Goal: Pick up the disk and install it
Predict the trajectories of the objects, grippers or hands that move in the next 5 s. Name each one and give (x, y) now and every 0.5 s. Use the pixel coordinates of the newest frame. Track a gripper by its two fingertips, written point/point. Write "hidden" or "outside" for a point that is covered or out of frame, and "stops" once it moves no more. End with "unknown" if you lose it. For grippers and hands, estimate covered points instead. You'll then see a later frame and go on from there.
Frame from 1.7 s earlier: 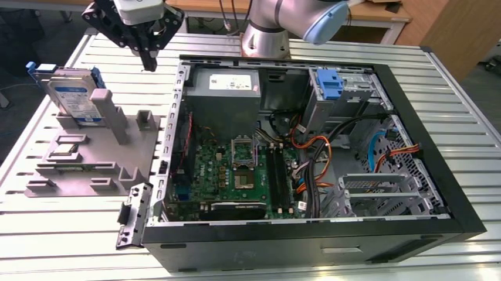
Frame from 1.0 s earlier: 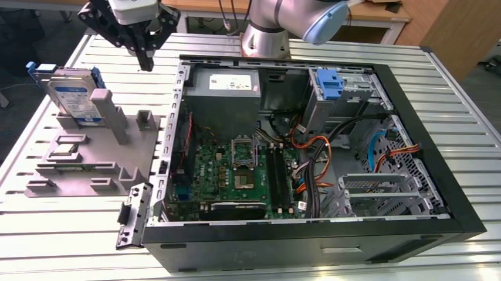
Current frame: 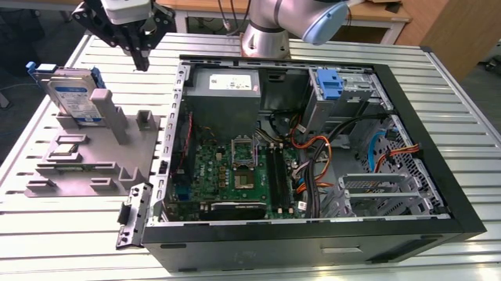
gripper: (145, 68)/(145, 68) (143, 68)/(143, 68) (141, 67)/(141, 67) (138, 67)/(138, 67) (135, 67)/(135, 67) (132, 67)/(132, 67) (128, 67)/(128, 67) (122, 64)/(122, 64) (121, 63)/(121, 63) (114, 62)/(114, 62) (108, 61)/(108, 61)

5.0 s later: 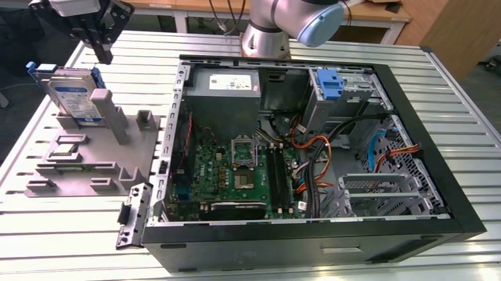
gripper: (108, 61)/(108, 61) (107, 61)/(107, 61) (107, 61)/(106, 61) (106, 61)/(106, 61) (106, 61)/(106, 61) (104, 61)/(104, 61) (101, 59)/(101, 59) (97, 54)/(97, 54) (84, 52)/(84, 52) (73, 51)/(73, 51) (62, 49)/(62, 49)

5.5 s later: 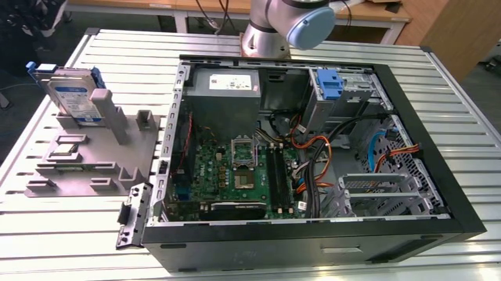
gripper: (51, 47)/(51, 47) (39, 47)/(39, 47) (35, 47)/(35, 47) (34, 47)/(34, 47) (34, 47)/(34, 47) stops

